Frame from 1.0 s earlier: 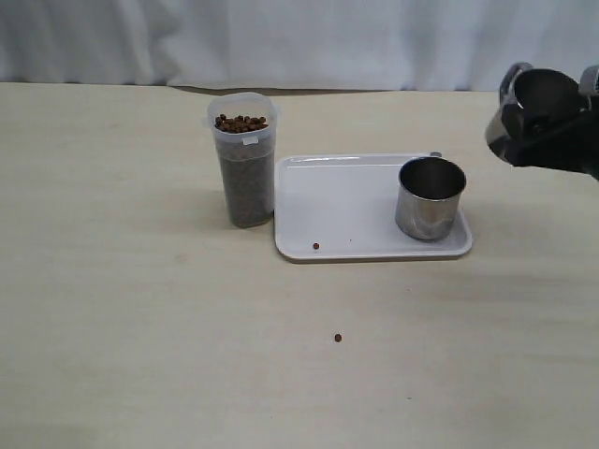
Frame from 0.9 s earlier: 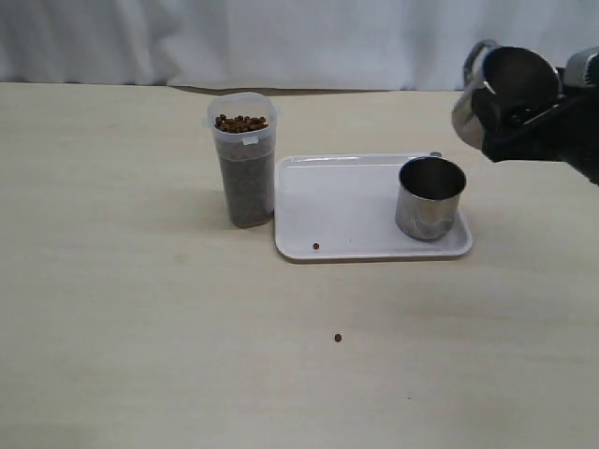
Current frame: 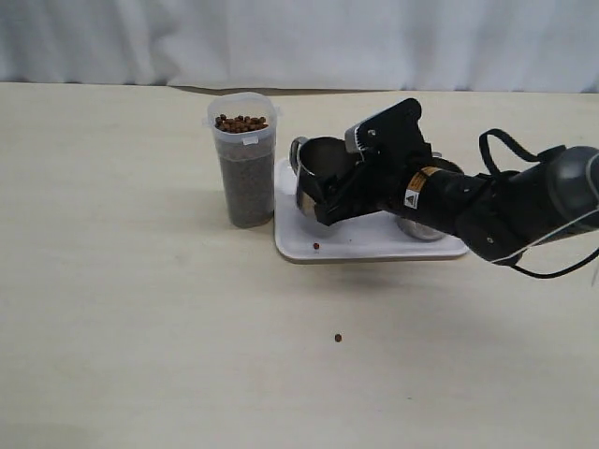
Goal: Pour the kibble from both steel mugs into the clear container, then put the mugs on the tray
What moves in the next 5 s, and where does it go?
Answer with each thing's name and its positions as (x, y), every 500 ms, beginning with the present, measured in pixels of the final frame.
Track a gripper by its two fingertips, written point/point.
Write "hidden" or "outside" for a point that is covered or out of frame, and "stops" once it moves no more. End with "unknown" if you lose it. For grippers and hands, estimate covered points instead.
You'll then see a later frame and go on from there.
steel mug: (324, 177) (327, 195) stops
robot's right gripper: (314, 180)/(350, 159) (314, 200)/(349, 174) (316, 163)/(358, 135) (497, 178)/(502, 175) outside outside outside outside outside outside outside

